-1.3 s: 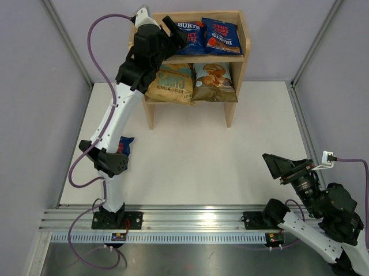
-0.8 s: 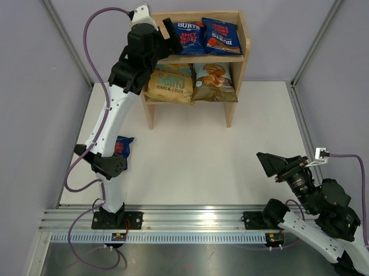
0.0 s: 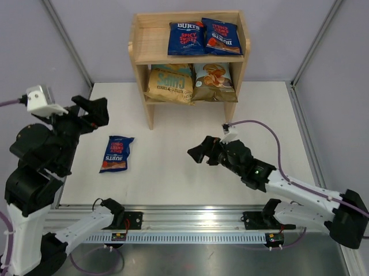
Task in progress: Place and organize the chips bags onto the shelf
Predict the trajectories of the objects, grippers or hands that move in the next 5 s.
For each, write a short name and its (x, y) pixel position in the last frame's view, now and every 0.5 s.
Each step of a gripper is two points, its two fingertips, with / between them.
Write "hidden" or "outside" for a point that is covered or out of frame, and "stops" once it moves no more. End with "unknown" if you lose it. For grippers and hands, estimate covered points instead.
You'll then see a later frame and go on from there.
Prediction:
blue Burts chips bag: (116, 154) (116, 154) (116, 154) (119, 155) (141, 152) (169, 144) (190, 137) (194, 141) (196, 140) (187, 120) (162, 63)
robot's left gripper: (80, 104)/(105, 97) (82, 158)/(104, 150) (75, 169)/(96, 160) (78, 171)/(99, 163) (100, 168)/(119, 163) (138, 163)/(150, 154) (166, 154)/(168, 142) (184, 147)/(185, 136) (188, 137)/(188, 137) (179, 117)/(179, 117) (151, 51)/(151, 51)
robot's right gripper: (190, 151)/(204, 151) (145, 150)/(156, 154) (121, 149)/(131, 151) (125, 151)/(125, 151) (152, 151)/(152, 151) (184, 141)/(184, 141) (201, 137)/(201, 137) (201, 141)/(201, 141) (205, 143)/(206, 143) (222, 149)/(229, 146) (231, 152)/(239, 151)

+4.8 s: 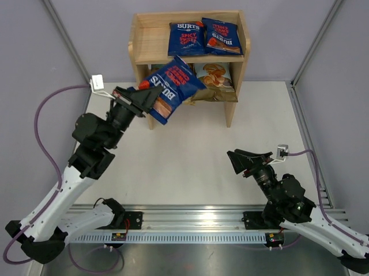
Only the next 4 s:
blue Burts chips bag: (170, 90) (152, 32) (144, 27) (151, 36) (153, 38) stops
robot's left gripper: (161, 86)/(161, 86) (144, 30)/(144, 30) (139, 24)/(139, 24) (147, 36)/(147, 36) (148, 42)/(152, 37) (139, 55)/(153, 37) (111, 83)/(129, 68) (85, 136)/(110, 131) (92, 155)/(116, 154)
robot's right gripper: (228, 151)/(236, 149) (233, 153)/(240, 152) (233, 155)/(240, 154) (233, 156)/(240, 155) (234, 157)/(241, 156) (233, 157)/(241, 156) (225, 149)/(245, 149) (236, 143)/(260, 142) (252, 147)/(277, 147)

